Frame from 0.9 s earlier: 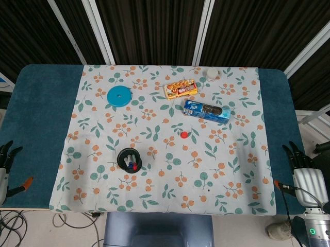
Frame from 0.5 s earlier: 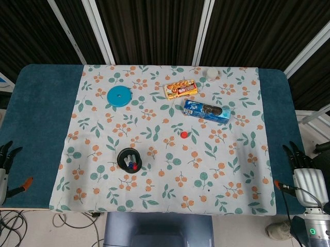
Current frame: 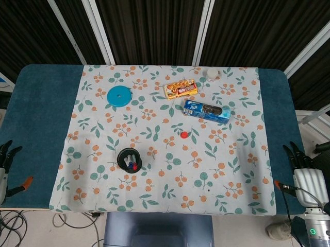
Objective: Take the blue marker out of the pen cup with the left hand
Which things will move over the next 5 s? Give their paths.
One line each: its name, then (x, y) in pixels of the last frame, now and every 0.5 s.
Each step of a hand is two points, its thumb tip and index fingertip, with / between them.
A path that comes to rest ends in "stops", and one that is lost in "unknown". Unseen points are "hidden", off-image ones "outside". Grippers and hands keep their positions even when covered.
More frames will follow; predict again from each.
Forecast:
blue marker: (130, 161) (130, 161) (130, 161) (130, 161) (130, 161) (130, 161) (129, 160) (128, 159) (127, 159) (127, 159) (123, 156)
left hand: (32, 177)/(22, 147) (51, 168)/(50, 140) (91, 160)/(96, 138) (116, 161)/(122, 146) (126, 164)/(131, 151) (129, 167)/(133, 155) (129, 168)/(133, 161) (127, 166)/(130, 159) (126, 165)/(127, 159) (126, 165)/(126, 158) (122, 163)/(123, 156)

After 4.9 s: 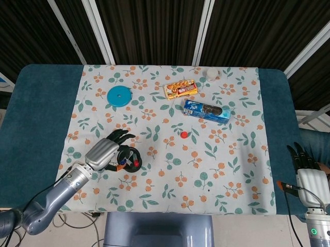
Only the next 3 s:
blue marker: (127, 158) (108, 148) (96, 141) (100, 137) (108, 152) (113, 163) (113, 163)
left hand: (125, 165)/(126, 158) (107, 154)/(108, 148) (96, 147)/(96, 142) (100, 142)/(101, 136) (101, 149)/(107, 134) (89, 155)/(97, 132) (71, 155)/(77, 131)

